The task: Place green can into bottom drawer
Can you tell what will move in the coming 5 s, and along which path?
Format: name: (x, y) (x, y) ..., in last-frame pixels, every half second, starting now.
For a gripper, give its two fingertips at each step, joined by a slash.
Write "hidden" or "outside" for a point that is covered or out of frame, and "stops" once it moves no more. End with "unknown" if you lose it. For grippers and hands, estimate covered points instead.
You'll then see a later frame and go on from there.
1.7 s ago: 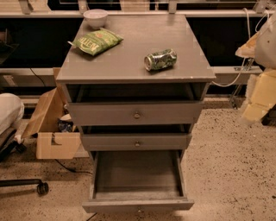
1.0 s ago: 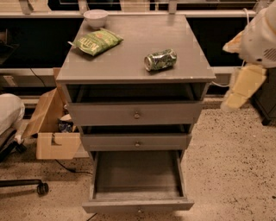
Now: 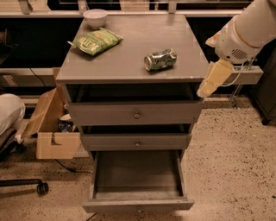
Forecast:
green can: (160, 60) (160, 60) (160, 60) (160, 60) (160, 60) (160, 60) (160, 61) (161, 61) (162, 61) (163, 55) (170, 52)
robot gripper: (200, 95)/(206, 43) (192, 92)/(197, 42) (185, 87)/(191, 42) (178, 81)/(186, 41) (171, 75)/(181, 40) (165, 75)/(173, 44) (159, 74)/(165, 48) (156, 72)/(160, 51) (157, 70)/(161, 52) (159, 63)/(162, 47) (166, 60)/(169, 45)

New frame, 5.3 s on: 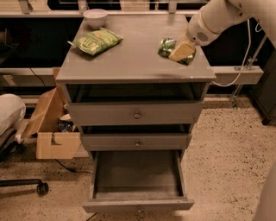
green can: (177, 51) (178, 55) (186, 71) (196, 93) (199, 100) (195, 116) (186, 139) (179, 152) (176, 157) (172, 161) (166, 165)
robot gripper: (172, 59)/(175, 44) (173, 63)/(176, 48) (180, 78)/(184, 63) (189, 98)/(195, 84) (192, 105)/(198, 91) (188, 121)/(194, 107) (181, 143)/(187, 129) (174, 156)/(180, 144) (171, 159)/(177, 149) (168, 163)/(174, 153) (162, 168)/(168, 160)

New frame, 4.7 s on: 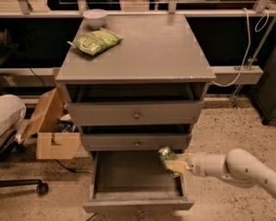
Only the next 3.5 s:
green can: (170, 162) (164, 167) (161, 170) (159, 173) (159, 176) (159, 180) (160, 185) (156, 188)
robot gripper: (166, 164)/(172, 155) (160, 170)/(166, 162) (157, 173)/(163, 166) (156, 175)/(161, 169) (156, 177)/(161, 173) (153, 177)/(159, 173) (151, 177)/(158, 174) (154, 177)/(160, 174)

